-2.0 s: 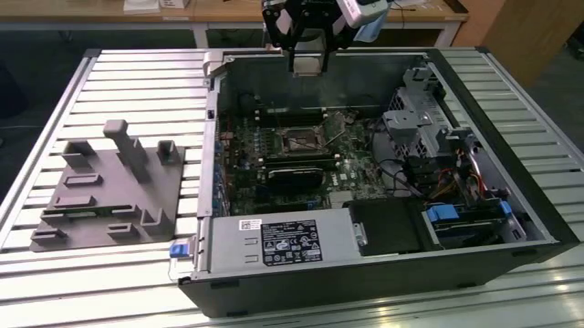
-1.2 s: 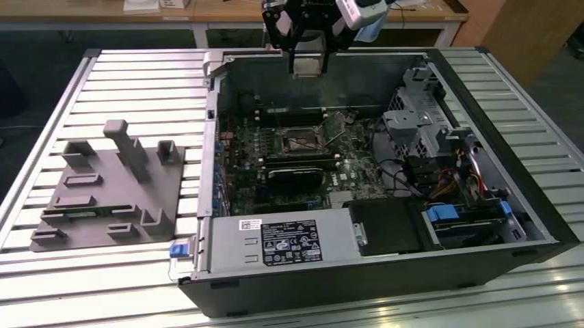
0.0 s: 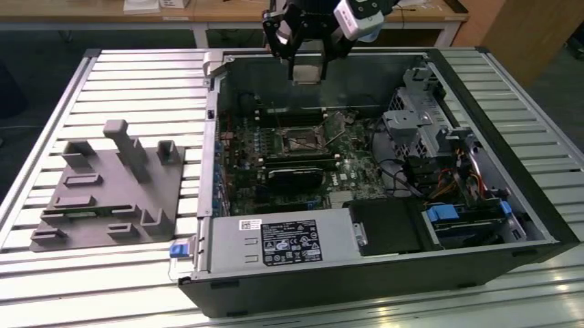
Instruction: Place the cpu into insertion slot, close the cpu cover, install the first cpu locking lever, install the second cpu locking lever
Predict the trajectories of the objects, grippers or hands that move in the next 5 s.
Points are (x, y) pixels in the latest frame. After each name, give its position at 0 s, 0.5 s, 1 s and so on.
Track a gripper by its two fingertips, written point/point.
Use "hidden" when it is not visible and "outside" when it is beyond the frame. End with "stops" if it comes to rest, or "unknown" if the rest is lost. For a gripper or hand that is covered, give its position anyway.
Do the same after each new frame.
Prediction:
silver square CPU: (307, 74) (306, 77) (306, 80) (306, 82) (306, 84) (305, 86) (305, 87) (305, 88) (305, 90) stops
gripper: (320, 86)/(293, 87) (319, 89)/(293, 89) (319, 92)/(293, 92) (319, 94)/(293, 95) (318, 96)/(293, 96) (318, 97)/(293, 97) (318, 98)/(293, 98) (318, 99)/(293, 100) stops

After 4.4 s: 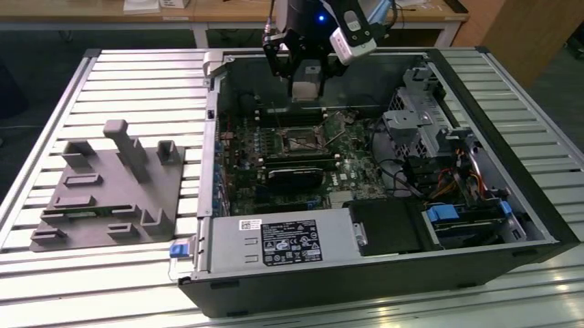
silver square CPU: (305, 91) (305, 93) (304, 95) (304, 97) (304, 100) (303, 103) (303, 106) (303, 109) (304, 112) (304, 115) (305, 118)
gripper: (318, 101)/(292, 102) (317, 103)/(292, 103) (317, 105)/(292, 105) (317, 107)/(292, 107) (317, 109)/(292, 109) (316, 112)/(292, 112) (316, 115)/(292, 116) (315, 118)/(292, 119) (316, 120)/(293, 121) (316, 122)/(294, 123) (316, 126)/(294, 126)

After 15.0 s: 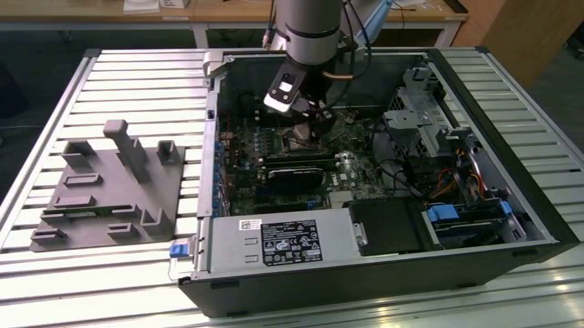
gripper: (314, 146)/(304, 131) (312, 145)/(302, 130) (312, 147)/(303, 131) (311, 148)/(304, 132) (310, 149)/(305, 133) (308, 150)/(304, 133) (307, 149)/(303, 132) (307, 150)/(303, 134) stops

